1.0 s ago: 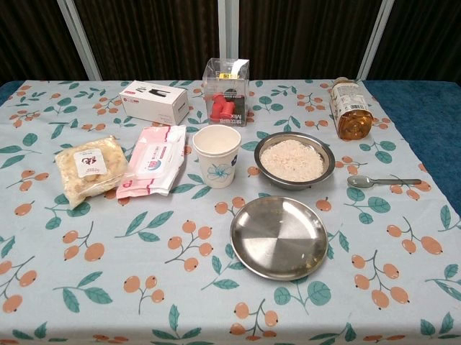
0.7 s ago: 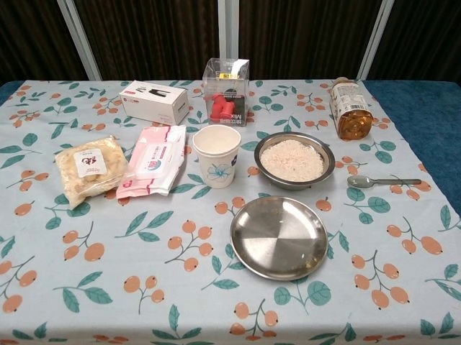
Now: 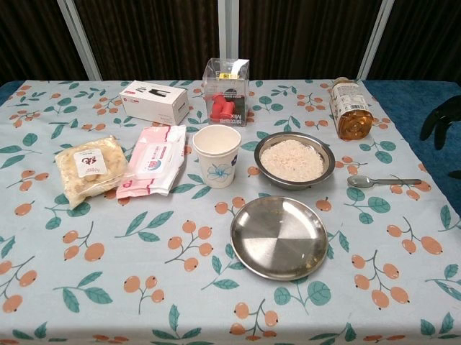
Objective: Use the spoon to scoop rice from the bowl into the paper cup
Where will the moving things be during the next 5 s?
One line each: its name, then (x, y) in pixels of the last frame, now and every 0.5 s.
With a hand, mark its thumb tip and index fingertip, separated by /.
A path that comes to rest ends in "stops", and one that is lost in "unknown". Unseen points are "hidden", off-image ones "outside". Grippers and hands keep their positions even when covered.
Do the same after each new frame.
gray plastic spoon: (382, 182) (382, 182) (382, 182) (382, 182) (382, 182) (381, 181) (378, 180) (381, 176) (380, 137) (328, 136) (313, 152)
five-fingered robot hand: (449, 174)/(439, 147) (397, 184)/(395, 166) (390, 188)/(391, 173) (394, 183)/(395, 175) (395, 186)/(399, 179) (395, 186)/(398, 179) (392, 187)/(397, 180) (395, 182)/(399, 175) (395, 138)/(399, 131) (344, 132)/(346, 122) (325, 144)/(321, 144)

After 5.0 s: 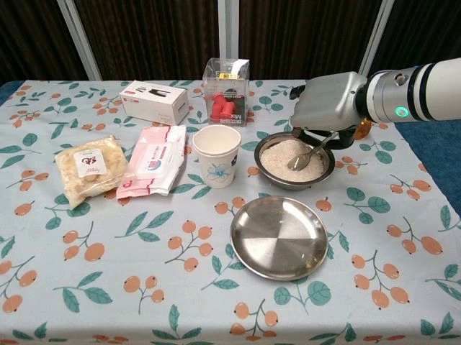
gray plastic spoon: (313, 152) (307, 147) (315, 135) (295, 109) (251, 111) (232, 117) (223, 117) (224, 106) (233, 111) (261, 121) (272, 193)
five-fingered robot hand: (325, 144)/(321, 144) (323, 142)/(326, 134) (332, 134)/(335, 125) (310, 110)/(315, 102) (267, 107)/(270, 97) (246, 102)/(245, 95) (231, 104)/(227, 96) (231, 95)/(225, 88) (244, 100)/(241, 91) (281, 117)/(284, 106) (291, 191)/(294, 180)

